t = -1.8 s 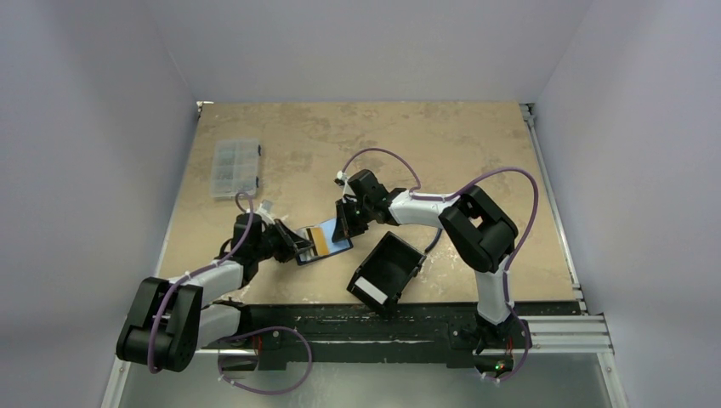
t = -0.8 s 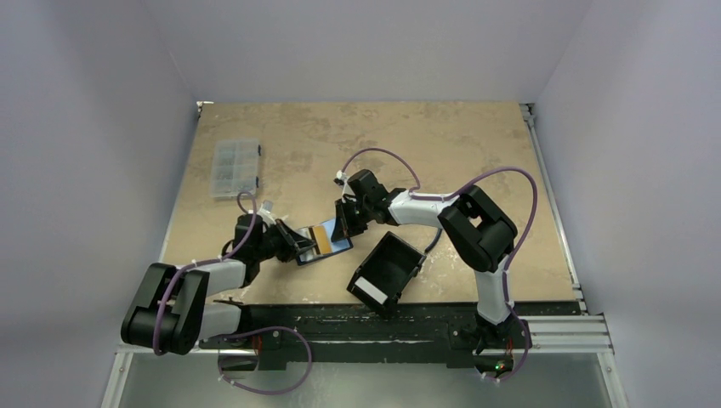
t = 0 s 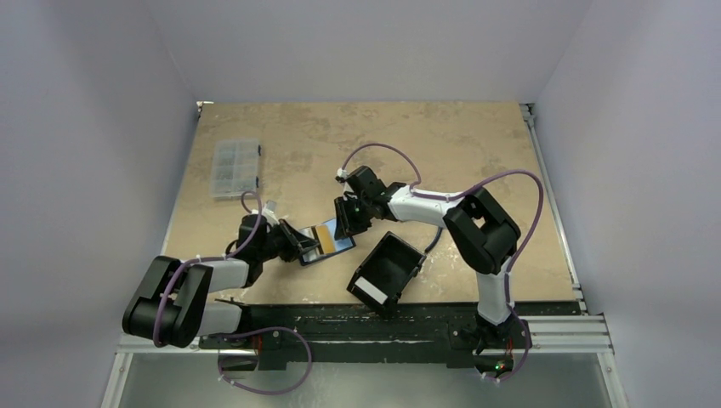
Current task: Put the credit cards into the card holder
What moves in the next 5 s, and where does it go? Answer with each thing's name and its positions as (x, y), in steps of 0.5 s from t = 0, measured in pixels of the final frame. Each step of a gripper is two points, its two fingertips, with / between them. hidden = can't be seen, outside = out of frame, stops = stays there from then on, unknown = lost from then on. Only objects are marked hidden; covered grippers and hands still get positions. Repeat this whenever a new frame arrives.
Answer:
robot's left gripper: (317, 243)/(318, 242) (318, 242)/(318, 241) (325, 239)/(326, 238) (326, 239)/(329, 237) (317, 237)/(328, 231) (317, 233)/(323, 230) stops

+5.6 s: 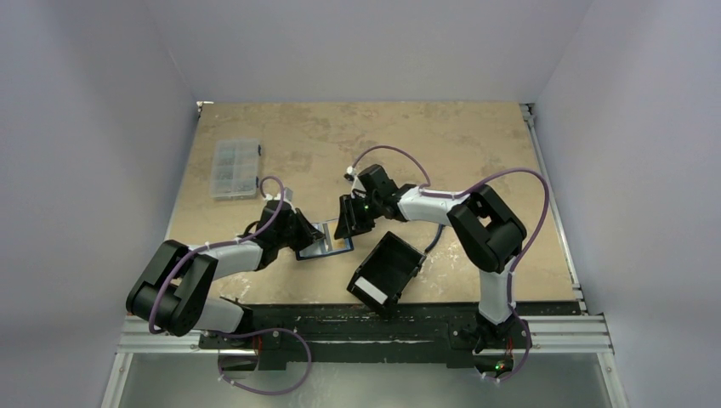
gold card with black stripe: (329, 238) (328, 239) (325, 240) (324, 239) (324, 239) (323, 239) (321, 239) hidden hidden (305, 245) (308, 251)
robot's left gripper: (322, 236)/(323, 235) (320, 238)/(322, 236) (320, 234)/(323, 233) (319, 244)/(320, 243) (320, 243)/(321, 243) (320, 243)/(321, 242) (315, 243)/(318, 242) (285, 214)/(291, 211) (278, 217)/(285, 214) (292, 222)/(301, 218) (316, 243)/(325, 238)
robot's right gripper: (335, 237)/(342, 237) (334, 239)/(341, 239) (335, 238)/(343, 237) (335, 238)/(343, 237) (334, 240)/(342, 239) (331, 243)/(339, 242) (324, 241)/(332, 241) (301, 252)/(310, 250) (297, 258)/(307, 256) (307, 247)/(319, 242) (362, 267)/(381, 254)

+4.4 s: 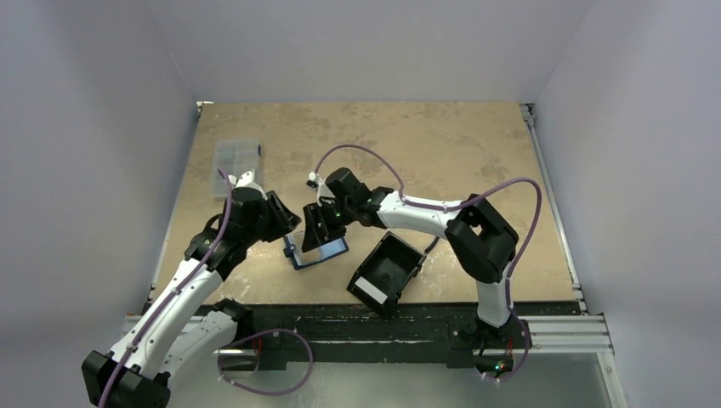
robot's left gripper: (291, 222)/(299, 218) (315, 240)/(324, 236) (319, 241)/(329, 236) (318, 241)/(328, 236) (318, 242)/(328, 236) (318, 242)/(328, 236) (318, 242)/(328, 236) (315, 244)/(325, 239) (313, 247)/(324, 241) (311, 247)/(322, 241) (306, 242)/(314, 239)
robot's right gripper: (304, 248)/(315, 244) (356, 260)/(374, 248) (369, 289)/(390, 278) (362, 294)/(381, 283) (362, 294)/(375, 286) (365, 291)/(372, 287) (371, 289)/(372, 289) (377, 279)/(377, 279) (397, 259)/(397, 259) (411, 247)/(411, 247) (375, 213)/(375, 213)

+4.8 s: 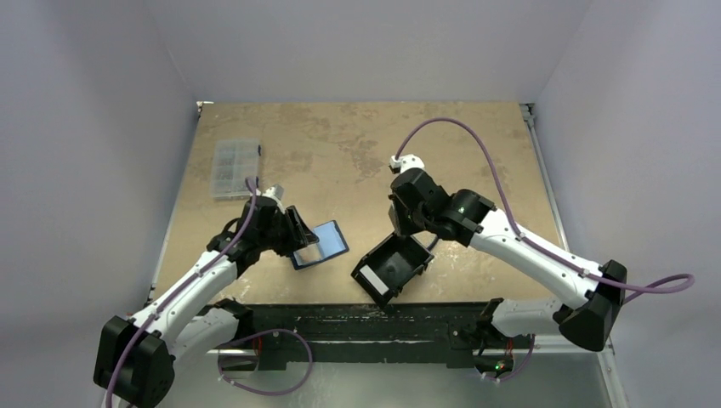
black credit card: (394, 219) (345, 229) (319, 237) (322, 242) (323, 245) (316, 241) (314, 240) (312, 238) (312, 239) (312, 241) (310, 245)
robot's left gripper: (306, 243)/(317, 238) (304, 241)/(309, 239) (294, 255)/(296, 254) stops
robot's right gripper: (399, 221)/(399, 221) (330, 222)/(330, 222) (324, 232)/(324, 232) (329, 242)/(329, 242) (329, 240)/(329, 240) (321, 236)/(321, 236) (318, 232)/(318, 232) (318, 234)/(318, 234) (318, 236)/(318, 236) (316, 240)/(318, 240) (315, 244)/(318, 243)

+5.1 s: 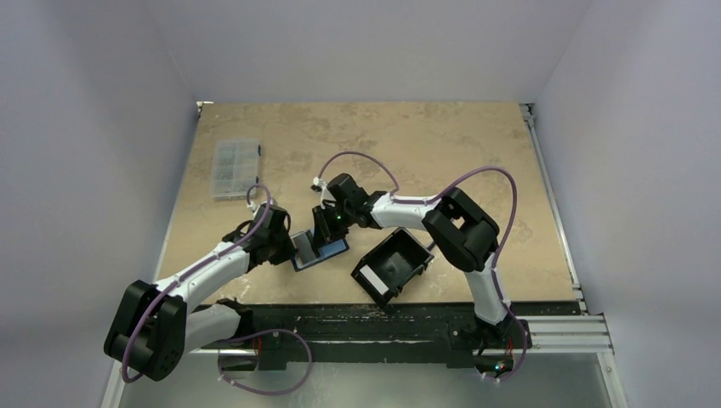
black box with white cards: (392, 266) (392, 266) (392, 266) (392, 266) (392, 266) (392, 266) (392, 266) (392, 266) (391, 267) (381, 273) (379, 275)
robot's left gripper: (295, 254)/(297, 253) (291, 248)/(293, 247) (292, 259)/(294, 258) (292, 259)/(294, 258) (287, 246)/(296, 241) (290, 234)/(303, 228) (295, 233)/(309, 227) stops
robot's right gripper: (313, 247)/(316, 246) (316, 244)/(320, 243) (313, 247)/(317, 246) (314, 247)/(320, 244) (329, 230)/(344, 221) (376, 267)/(396, 256) (368, 277)/(389, 269) (366, 280)/(383, 274) (369, 282)/(377, 279) (375, 281)/(377, 281) (381, 273)/(381, 273)

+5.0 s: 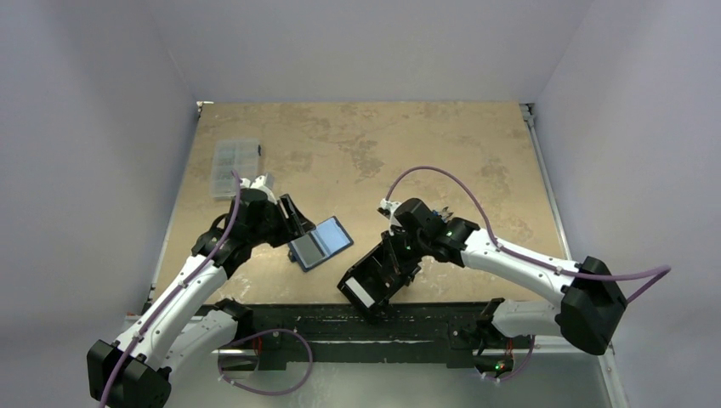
black credit card: (382, 272) (372, 235) (341, 199) (337, 192) (333, 186) (322, 214) (312, 241) (310, 249) (312, 250) stops
robot's left gripper: (299, 232)/(314, 225) (320, 214)/(334, 210) (330, 208)/(337, 205) (328, 197)/(333, 193) (331, 187)/(332, 187) (321, 221)/(322, 221) (311, 241)/(312, 241) (309, 254)/(310, 253) (314, 249)/(315, 248) stops
robot's right gripper: (382, 272)/(383, 272) (378, 235)/(378, 235) (348, 198)/(348, 198) (339, 191)/(339, 191) (341, 184)/(343, 184) (344, 212)/(351, 210) (333, 240)/(337, 238) (331, 242)/(333, 241) (333, 235)/(334, 234) stops

